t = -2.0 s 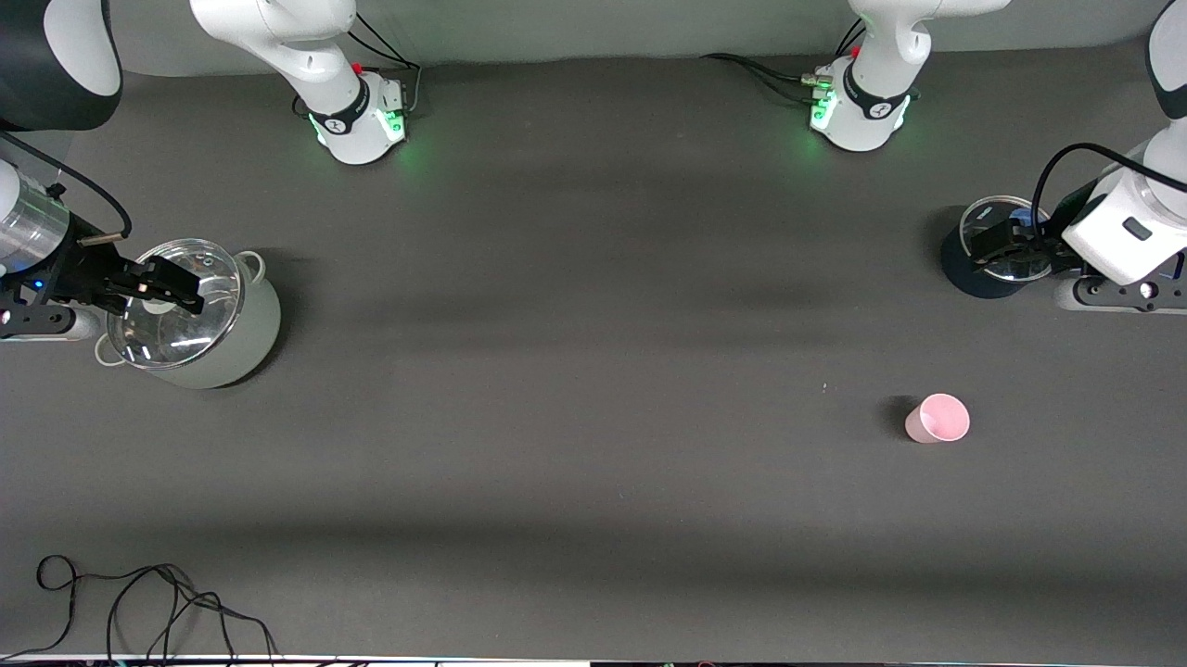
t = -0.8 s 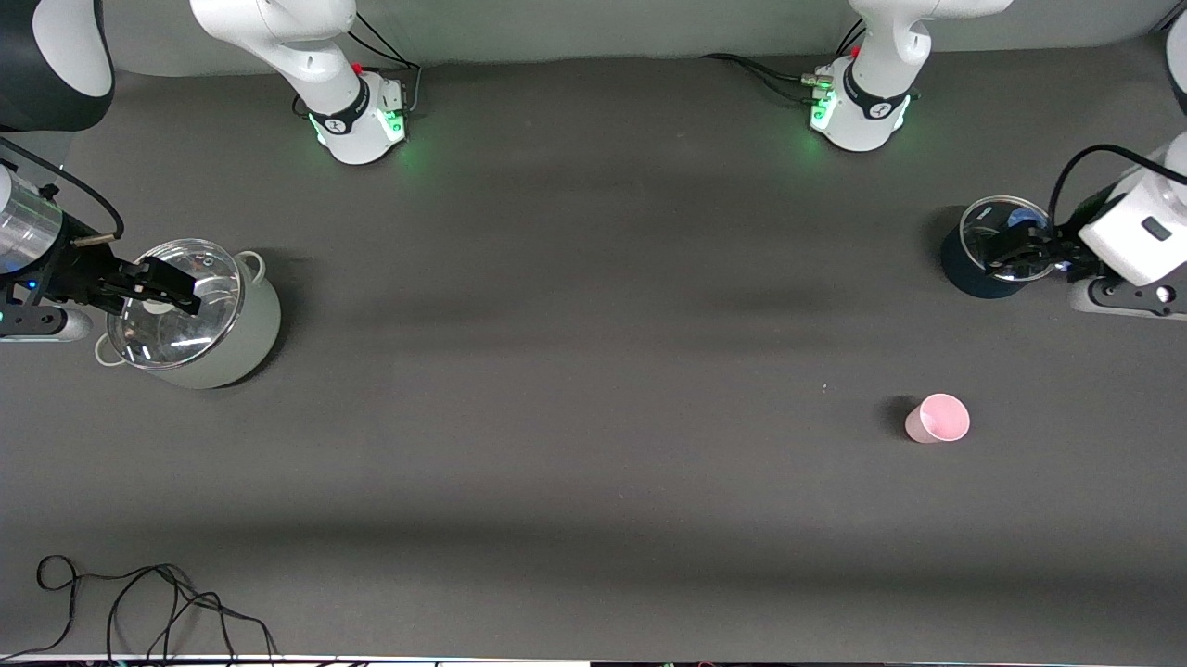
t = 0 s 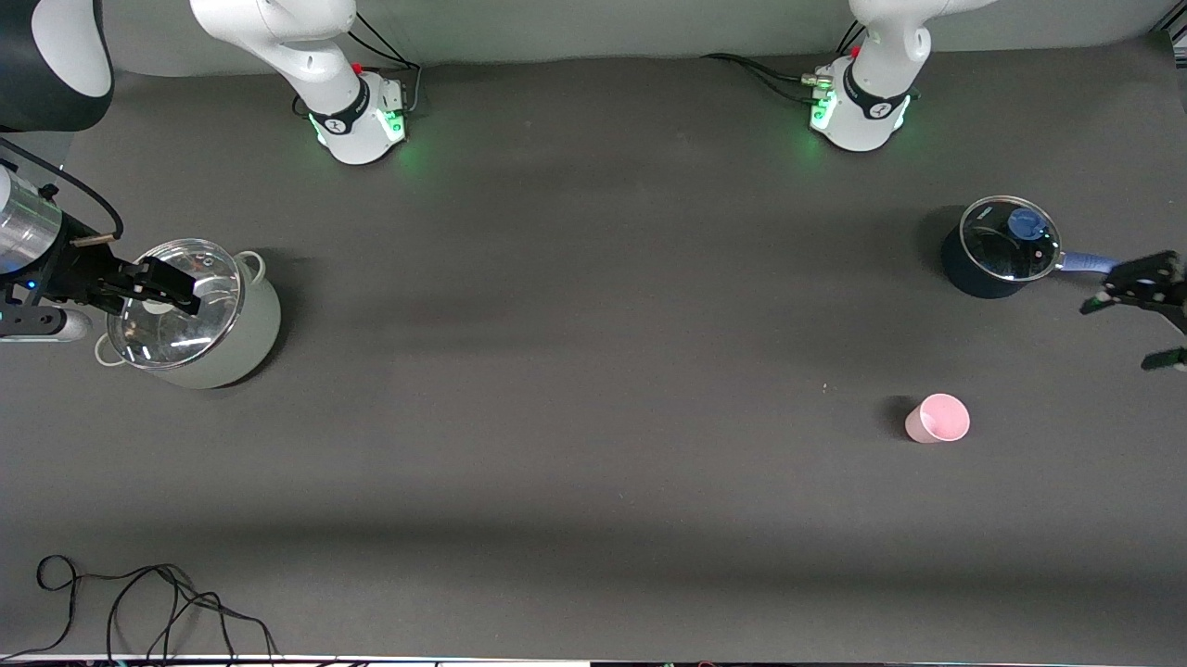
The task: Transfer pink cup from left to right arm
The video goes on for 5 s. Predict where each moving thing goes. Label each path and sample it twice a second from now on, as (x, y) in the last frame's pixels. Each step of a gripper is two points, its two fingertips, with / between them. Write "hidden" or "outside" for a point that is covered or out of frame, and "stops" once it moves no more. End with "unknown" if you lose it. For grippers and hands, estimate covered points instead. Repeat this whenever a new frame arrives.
pink cup: (938, 419) (938, 419) (938, 419) (938, 419) (938, 419) (938, 419) (935, 417) (930, 431) (854, 421) (746, 381) (640, 310)
robot's left gripper: (1083, 310)/(1141, 360) (1086, 355)/(1116, 411) (1036, 372)/(1059, 424) (978, 385)/(1002, 432) (935, 395)/(960, 441) (913, 401)/(938, 447) (909, 411)/(926, 442) (906, 420)/(922, 454) (847, 416)/(863, 455) (706, 365)/(728, 406) (627, 299)/(645, 342)
robot's right gripper: (124, 308)/(194, 308) (124, 308)/(194, 308) (124, 308)/(194, 308) (124, 308)/(194, 308) (124, 308)/(194, 308) (124, 308)/(194, 308) (124, 308)/(194, 308) (125, 308)/(194, 308) (137, 293)/(195, 310) (193, 246)/(225, 293) (313, 203)/(339, 260)

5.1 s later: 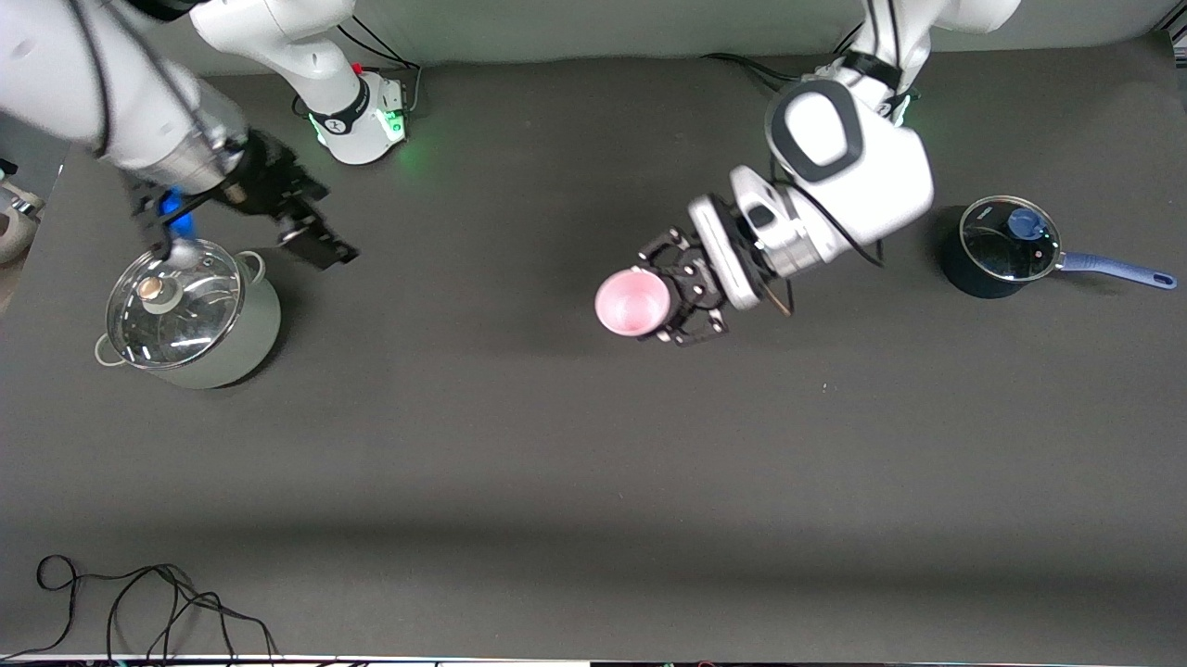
pink cup: (632, 302) (584, 258) (565, 242) (567, 244) (568, 244) (569, 243) (531, 255) (457, 278) (384, 300) (301, 321) (325, 354)
robot's left gripper: (619, 294)/(637, 337) (565, 247)/(583, 288) (560, 243)/(578, 283) (561, 243)/(579, 283) (561, 244)/(580, 284) (559, 241)/(577, 282) (568, 238)/(596, 296) (590, 267)/(621, 324) (660, 307)/(685, 364) (774, 271)/(795, 318) (880, 266)/(918, 307)
robot's right gripper: (325, 197)/(352, 255) (436, 186)/(463, 245) (498, 179)/(530, 235) (534, 172)/(571, 225) (551, 199)/(571, 229) (560, 220)/(562, 223) (557, 222)/(559, 225) (510, 248)/(512, 250) (371, 287)/(374, 289) (280, 312)/(282, 313) (306, 346)/(309, 347)

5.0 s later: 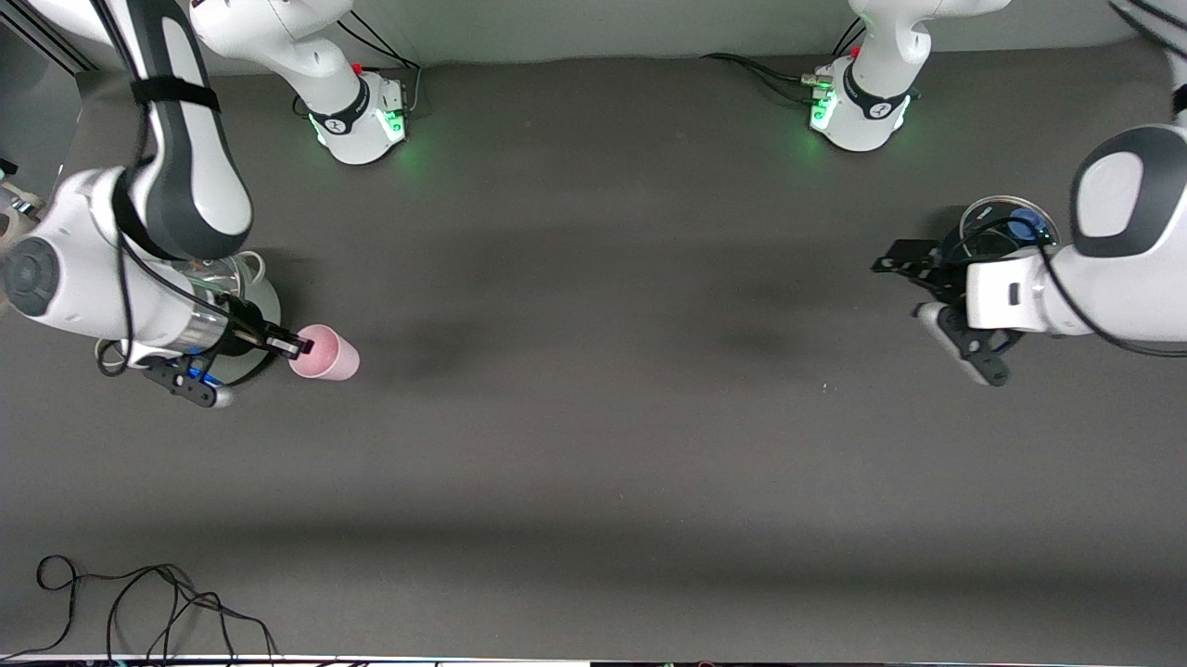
pink cup: (325, 354) (330, 374) stops
robot's left gripper: (877, 266)/(914, 308) (959, 261)/(1019, 287) (982, 272)/(1054, 279) (987, 292)/(1062, 297) (987, 285)/(1062, 289) (981, 286)/(1057, 291) (986, 287)/(1061, 292) (986, 289)/(1060, 293) (995, 285)/(1071, 289) stops
robot's right gripper: (306, 345)/(308, 346) (312, 367)/(314, 368) (315, 372)/(321, 375) (276, 376)/(311, 387) (197, 335)/(251, 340) (90, 267)/(158, 270) (98, 274)/(165, 279) (93, 274)/(160, 279) (100, 276)/(169, 280) (102, 302)/(171, 305) (98, 311)/(168, 313)

